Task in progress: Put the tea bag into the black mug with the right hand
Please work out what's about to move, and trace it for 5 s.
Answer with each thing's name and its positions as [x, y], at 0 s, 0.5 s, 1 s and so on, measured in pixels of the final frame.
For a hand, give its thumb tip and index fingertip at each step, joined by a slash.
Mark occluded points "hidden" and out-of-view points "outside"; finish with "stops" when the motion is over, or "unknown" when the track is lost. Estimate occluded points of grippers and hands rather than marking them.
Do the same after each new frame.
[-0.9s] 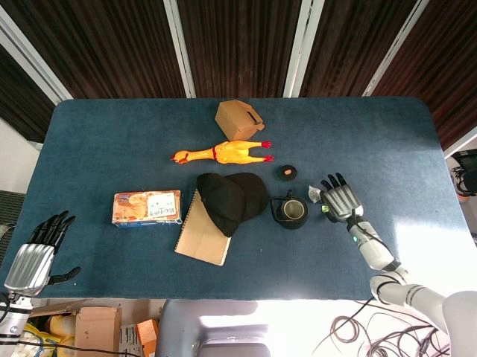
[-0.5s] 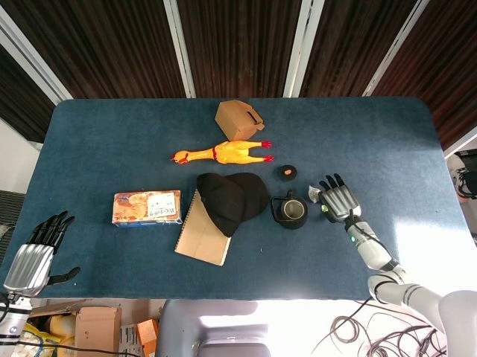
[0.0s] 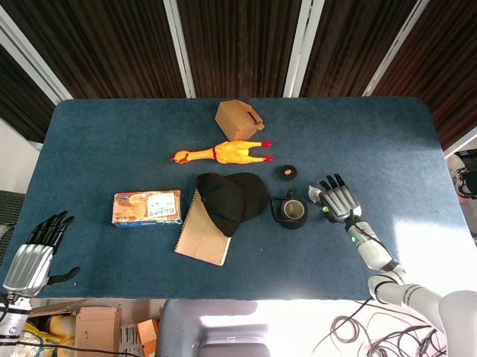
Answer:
white tea bag with green tag: [315, 194] [315, 194] [315, 194] [312, 205] [288, 188] [291, 198] [293, 204] [294, 209] stops
right robot hand: [325, 210]/[323, 202] [326, 208]/[324, 200] [323, 194]/[323, 187] [320, 183]/[320, 176] [307, 178]/[307, 172] [300, 181]/[300, 175] [301, 188]/[300, 181] [306, 200]/[304, 193] [318, 220]/[313, 207] [335, 238]/[325, 208] [349, 243]/[339, 203]

